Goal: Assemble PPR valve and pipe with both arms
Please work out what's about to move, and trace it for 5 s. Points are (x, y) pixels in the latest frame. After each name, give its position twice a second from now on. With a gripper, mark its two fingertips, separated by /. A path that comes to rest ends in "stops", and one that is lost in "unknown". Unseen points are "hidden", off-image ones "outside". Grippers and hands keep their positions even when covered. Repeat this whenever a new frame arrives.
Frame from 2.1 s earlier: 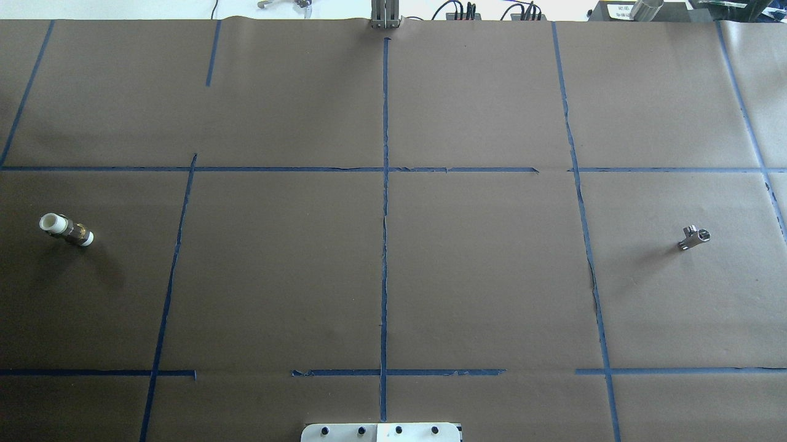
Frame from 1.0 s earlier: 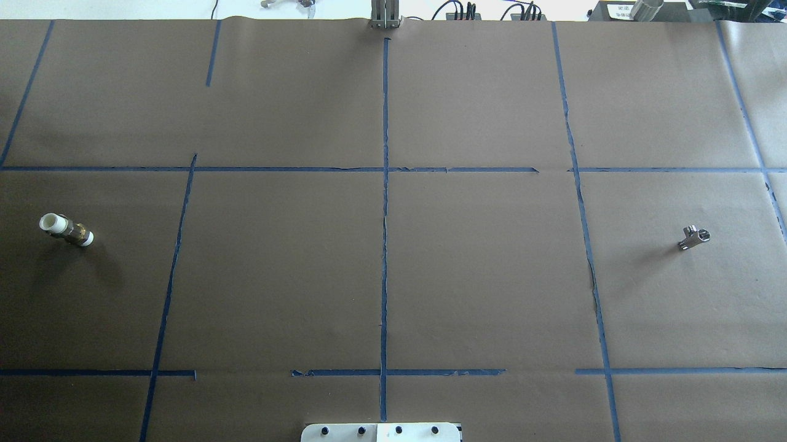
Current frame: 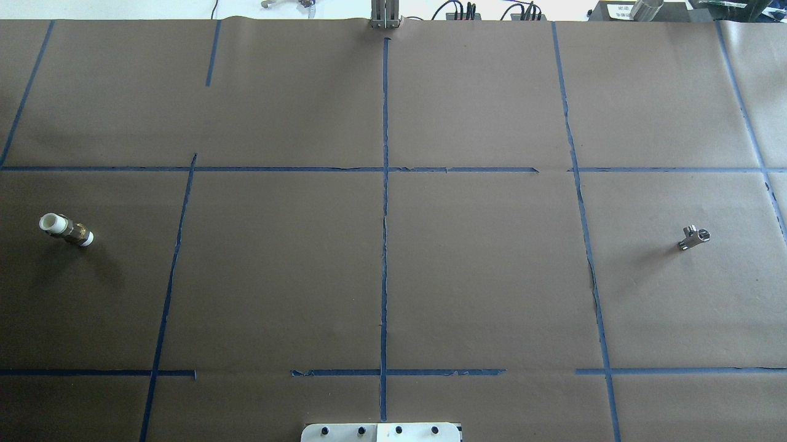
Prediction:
white and brass PPR valve: (66, 230) (66, 230) (66, 230) (66, 230) (66, 229) (66, 229) (69, 227) (88, 213) (149, 214) (273, 235) (365, 253)
robot's left gripper: outside outside/(27, 223) (35, 227)/(78, 222) (35, 224)/(79, 221) (36, 225)/(78, 222) (42, 226)/(76, 223) (50, 224)/(70, 222) (56, 216)/(76, 214) (131, 195)/(152, 195) (287, 222)/(309, 222) (354, 247)/(376, 248)

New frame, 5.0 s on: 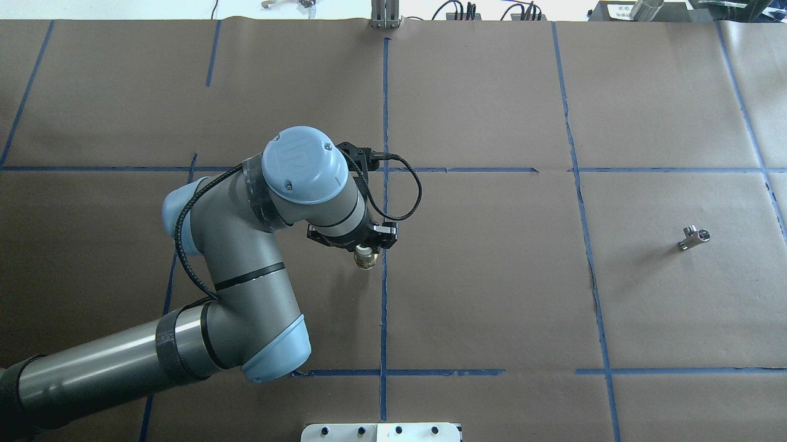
white and brass PPR valve: (365, 253) (385, 256) stops
robot's left gripper: (354, 247)/(377, 248) (375, 250)/(398, 251) (379, 247)/(401, 249) (379, 244)/(400, 247) (378, 245)/(399, 247) (377, 246)/(401, 248) (372, 245)/(406, 249) (362, 230)/(403, 235) (328, 224)/(370, 228) (319, 227)/(361, 231) (319, 227)/(360, 230)
robot's right gripper: outside outside outside outside outside outside outside outside (712, 233)/(753, 225) (679, 239)/(720, 235) (671, 244)/(711, 239)

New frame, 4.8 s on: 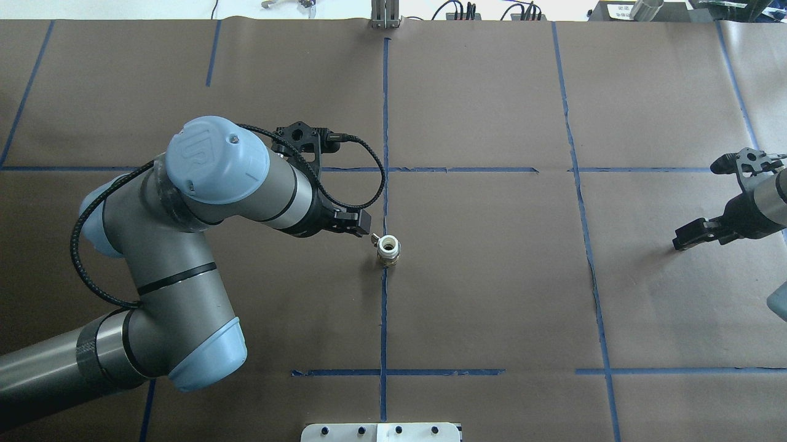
chrome tee pipe fitting: (694, 238) (694, 238) (694, 238) (604, 235) (508, 232) (412, 229) (393, 232) (391, 236) stops
robot's left gripper: (319, 227)/(360, 231) (316, 227)/(359, 230) (313, 228)/(356, 232) (305, 229)/(347, 233) (282, 229)/(325, 233) (274, 231)/(317, 234) stops
robot's right gripper: (674, 245)/(716, 240) (670, 243)/(706, 239) (679, 244)/(697, 243) (629, 219)/(642, 220) (490, 215)/(504, 221) (392, 225)/(407, 232) (379, 231)/(394, 238) (379, 236)/(394, 243) (379, 242)/(394, 249) stops

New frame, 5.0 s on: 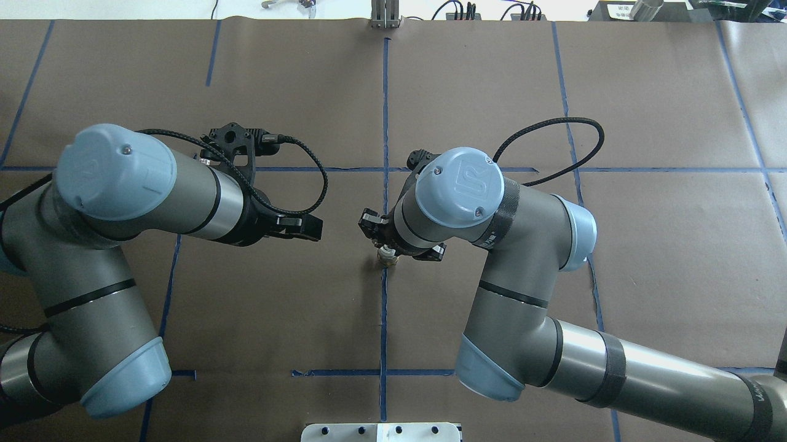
robot's left gripper: (272, 231)/(316, 234) (272, 231)/(316, 234) (264, 234)/(308, 237) (202, 239)/(246, 246) (96, 223)/(138, 239) outside/(27, 228) outside outside outside outside outside
robot's right gripper: (380, 243)/(395, 250) (374, 239)/(403, 252) (369, 229)/(416, 250) (461, 217)/(509, 241) (620, 205)/(672, 218) (778, 211)/outside outside outside outside outside outside

